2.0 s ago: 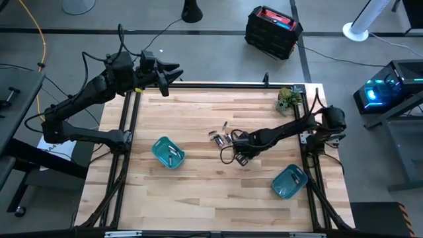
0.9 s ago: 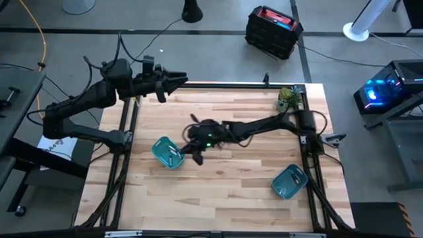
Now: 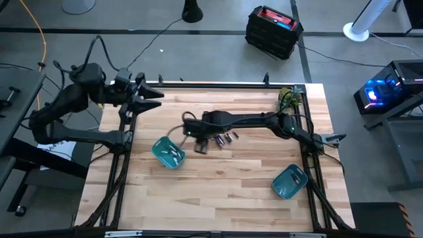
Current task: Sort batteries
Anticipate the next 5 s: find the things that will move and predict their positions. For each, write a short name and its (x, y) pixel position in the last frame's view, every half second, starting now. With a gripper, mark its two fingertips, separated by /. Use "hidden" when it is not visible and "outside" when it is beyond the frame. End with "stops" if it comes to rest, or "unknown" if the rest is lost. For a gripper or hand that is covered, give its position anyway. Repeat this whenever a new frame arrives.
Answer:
blue plastic tray: (290, 181) (290, 181) (290, 181) (290, 181) (290, 181) (290, 181) (290, 181) (280, 172) (264, 157) (255, 148) (247, 141)
robot's left gripper: (164, 96)/(162, 103) (185, 106)/(185, 113) (212, 126)/(214, 130) (211, 128)/(214, 133) (207, 133)/(208, 134) (222, 128)/(222, 129) (222, 137)/(222, 138) (213, 107)/(213, 108) (206, 107)/(206, 108) (207, 113)/(207, 113) (234, 136)/(234, 136)
robot's right gripper: (200, 138)/(202, 132) (249, 132)/(252, 126) (263, 133)/(268, 131) (263, 130)/(268, 127) (263, 128)/(268, 126) (264, 122)/(268, 120) (278, 172)/(278, 172) (287, 177)/(287, 177) (259, 154)/(259, 154) (246, 134)/(246, 134) (275, 114)/(275, 114)

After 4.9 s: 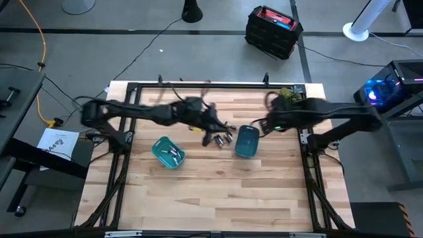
large silver battery: (219, 141) (219, 141) (219, 141) (219, 141) (222, 145) (227, 150) hidden (229, 151) stops
small dark battery: (215, 138) (215, 138) hidden hidden (215, 141) (215, 146) (211, 149) hidden hidden hidden hidden
robot's left gripper: (228, 130)/(228, 131) (249, 138)/(249, 142) (220, 134)/(219, 141) (211, 132)/(212, 139) (212, 138)/(212, 140) (221, 116)/(222, 117) (242, 141)/(242, 145) (231, 141)/(230, 148) (229, 148)/(227, 153) (230, 147)/(229, 151) (227, 151)/(226, 156)

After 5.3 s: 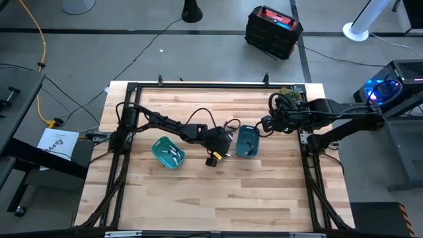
large silver battery: (227, 153) hidden hidden hidden hidden (172, 157) stops
robot's left gripper: (225, 153)/(224, 156) (225, 140)/(225, 140) (180, 137)/(180, 138) (164, 150)/(165, 153) (167, 148)/(170, 154) (175, 147)/(178, 152) (177, 145)/(180, 149) (185, 140)/(187, 145) (187, 127)/(189, 132) (189, 122)/(191, 127) (189, 123)/(191, 128)
robot's right gripper: (270, 112)/(270, 112) (271, 111)/(271, 111) (269, 111)/(269, 111) (259, 111)/(259, 111) (232, 109)/(235, 106) (231, 124)/(233, 121) (232, 127)/(234, 124) (230, 116)/(230, 115) (250, 135)/(251, 133) stops

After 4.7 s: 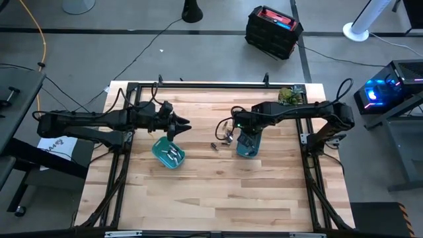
small dark battery: (229, 132) (229, 132) hidden hidden hidden hidden hidden (246, 143) stops
robot's left gripper: (189, 123)/(191, 127) (189, 123)/(191, 128) (189, 123)/(191, 128) (189, 123)/(191, 128) (189, 122)/(191, 127) (192, 122)/(194, 126) (204, 119)/(207, 123) (220, 117)/(224, 122) (220, 122)/(225, 126) (217, 126)/(217, 126) (226, 124)/(226, 124)
robot's right gripper: (249, 132)/(251, 130) (246, 135)/(250, 130) (225, 131)/(230, 126) (227, 133)/(232, 128) (229, 124)/(229, 123) (249, 136)/(249, 135) (240, 135)/(245, 131) (245, 114)/(251, 110) (257, 108)/(264, 105) stops

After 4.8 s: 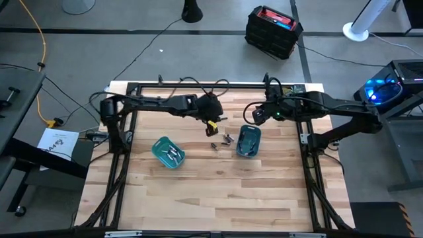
small dark battery: (214, 146) (214, 146) hidden hidden (214, 146) (214, 146) hidden hidden hidden (246, 138) (246, 138)
thin dark battery: (224, 119) hidden hidden (249, 146) stops
robot's left gripper: (219, 120)/(219, 120) (239, 144)/(239, 144) (241, 138)/(242, 144) (222, 134)/(222, 142) (210, 147)/(208, 154) (217, 144)/(214, 151) (213, 149)/(212, 152) (239, 138)/(239, 140) (244, 133)/(244, 141) (226, 139)/(225, 147) (221, 145)/(221, 147)

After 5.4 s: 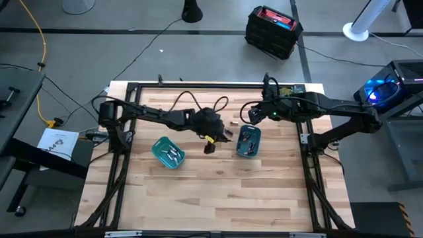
large silver battery: (228, 132) hidden hidden hidden hidden hidden hidden hidden hidden (171, 158) (171, 158)
small dark battery: (234, 123) (235, 123) (236, 123) (238, 120) (240, 117) (241, 116) (241, 115) hidden (241, 115) hidden (241, 115)
robot's left gripper: (226, 142)/(226, 142) (242, 136)/(242, 141) (223, 123)/(224, 130) (195, 114)/(196, 120) (192, 116)/(195, 120) (192, 116)/(195, 120) (177, 93)/(179, 98) (162, 78)/(165, 84) stops
robot's right gripper: (253, 107)/(259, 104) (252, 105)/(259, 102) (241, 100)/(247, 97) (238, 98)/(243, 95) (236, 97)/(239, 93) (238, 104)/(240, 101) (225, 98)/(225, 98) (178, 143)/(178, 143) (170, 154)/(172, 150) (209, 120)/(212, 113) (239, 114)/(245, 110)

